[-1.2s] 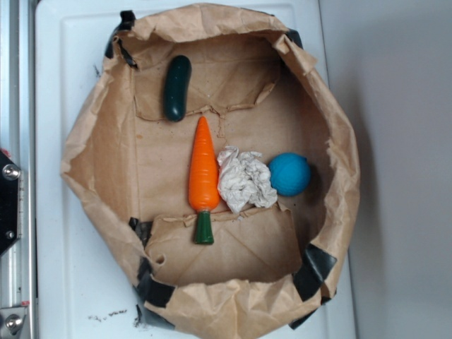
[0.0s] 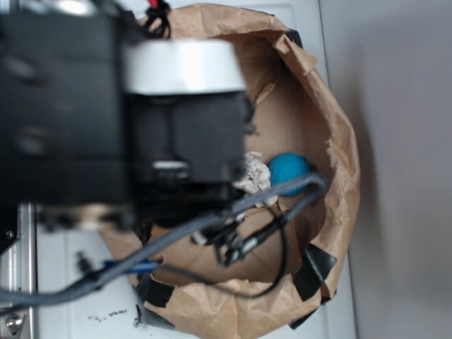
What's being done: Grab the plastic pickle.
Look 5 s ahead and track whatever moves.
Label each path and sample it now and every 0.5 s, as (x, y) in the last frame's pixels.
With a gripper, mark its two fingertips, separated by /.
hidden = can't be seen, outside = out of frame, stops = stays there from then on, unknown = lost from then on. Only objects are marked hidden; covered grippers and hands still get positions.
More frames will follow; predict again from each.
robot gripper: (134, 187)/(201, 191) (154, 183)/(215, 186) (174, 153)/(228, 160) (180, 129)/(228, 140) (177, 121)/(223, 134) (174, 113)/(221, 125) (148, 95)/(198, 105) (150, 103)/(197, 109) (173, 113)/(212, 115) (184, 116)/(212, 120) (181, 118)/(211, 124)

